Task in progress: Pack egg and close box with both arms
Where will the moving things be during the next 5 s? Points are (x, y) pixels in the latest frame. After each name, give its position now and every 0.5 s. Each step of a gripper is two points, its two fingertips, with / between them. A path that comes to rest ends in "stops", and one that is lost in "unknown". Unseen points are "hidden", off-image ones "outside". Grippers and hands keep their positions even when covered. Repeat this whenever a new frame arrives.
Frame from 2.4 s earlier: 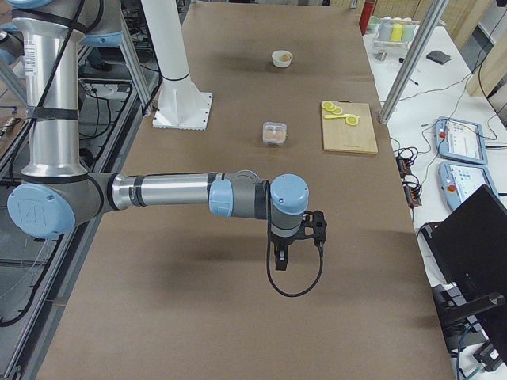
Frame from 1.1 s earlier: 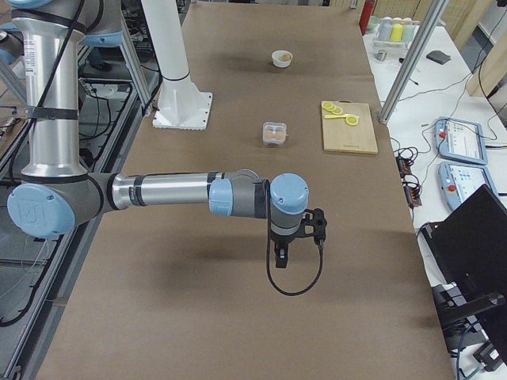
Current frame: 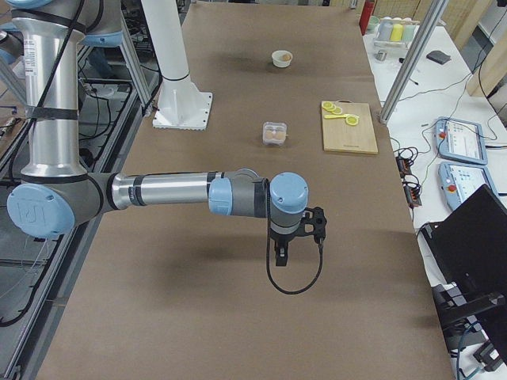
robot's left gripper: outside/(283, 2) outside outside/(293, 3) (293, 19)/(295, 24) (288, 38)/(289, 45) (285, 47)/(286, 54) (284, 53)/(285, 60) (284, 55)/(284, 62) (284, 57)/(285, 64) stops

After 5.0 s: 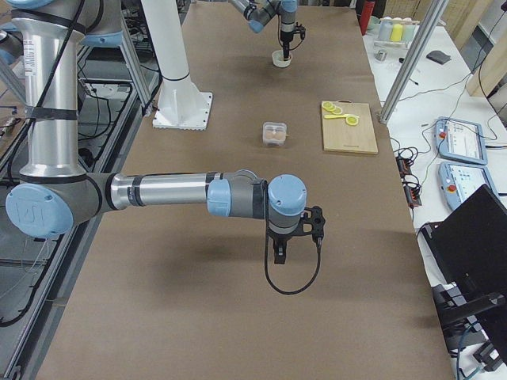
robot's left gripper: (285, 59)/(285, 66) (285, 59)/(285, 66) (285, 60)/(285, 66) (285, 60)/(285, 65) (285, 60)/(286, 65) (286, 60)/(286, 66) (286, 61)/(286, 67) (287, 62)/(287, 67) (286, 58)/(286, 62) (282, 51)/(281, 54) (291, 59)/(291, 61)

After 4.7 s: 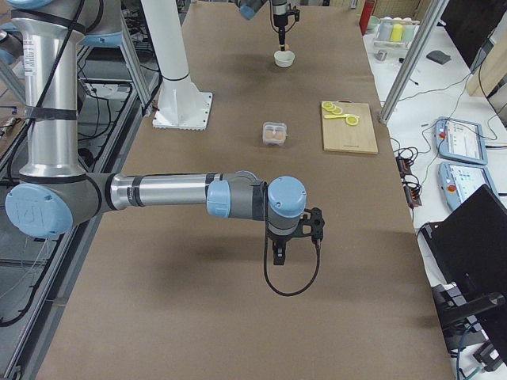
brown egg: (284, 47) (287, 60) (286, 79) (277, 106) (278, 113) (279, 120) (278, 119) (278, 122) (278, 129) stops
robot's left gripper: (285, 51)/(284, 54) (290, 68)/(290, 70) (280, 92)/(279, 94) (278, 111)/(277, 114) (279, 121)/(278, 124) (279, 123)/(278, 127) (278, 121)/(276, 125) (277, 121)/(276, 124) (275, 121)/(274, 125) (274, 118)/(271, 124) (279, 109)/(276, 114)
robot's right gripper: (278, 229)/(278, 258) (279, 228)/(279, 257) (280, 227)/(281, 256) (281, 225)/(282, 253) (282, 224)/(283, 252) (282, 222)/(284, 250) (283, 220)/(284, 248) (283, 219)/(284, 247) (282, 219)/(284, 247) (282, 219)/(283, 247) (284, 208)/(284, 236)

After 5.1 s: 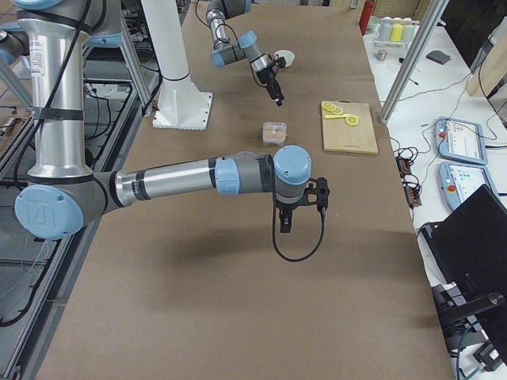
robot's left gripper: (281, 105)/(279, 110) (297, 84)/(297, 89) (308, 62)/(309, 67) (309, 59)/(310, 64) (310, 58)/(311, 63) (309, 58)/(310, 63) (308, 57)/(309, 63) (309, 42)/(309, 49) (310, 12)/(308, 20) (303, 6)/(301, 14) (298, 5)/(297, 13)
robot's right gripper: (285, 203)/(285, 231) (281, 176)/(281, 198) (279, 168)/(279, 169) (279, 146)/(279, 146) (275, 133)/(275, 133) (279, 118)/(279, 118) (288, 115)/(287, 119) (308, 135)/(307, 152) (308, 185)/(313, 206) (289, 237)/(291, 264) (273, 256)/(271, 286)

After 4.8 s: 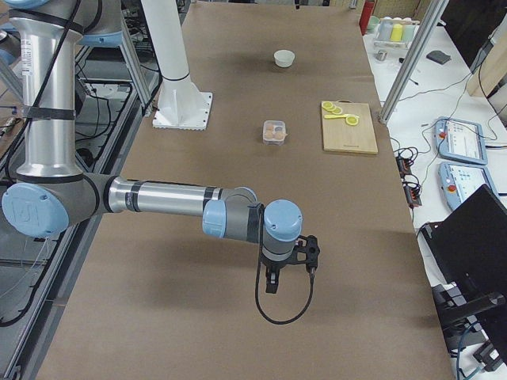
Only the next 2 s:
robot's left gripper: (300, 6)/(298, 14) (295, 7)/(294, 13) (291, 5)/(291, 10) stops
robot's right gripper: (273, 255)/(272, 285) (278, 253)/(276, 283) (284, 246)/(282, 275) stops

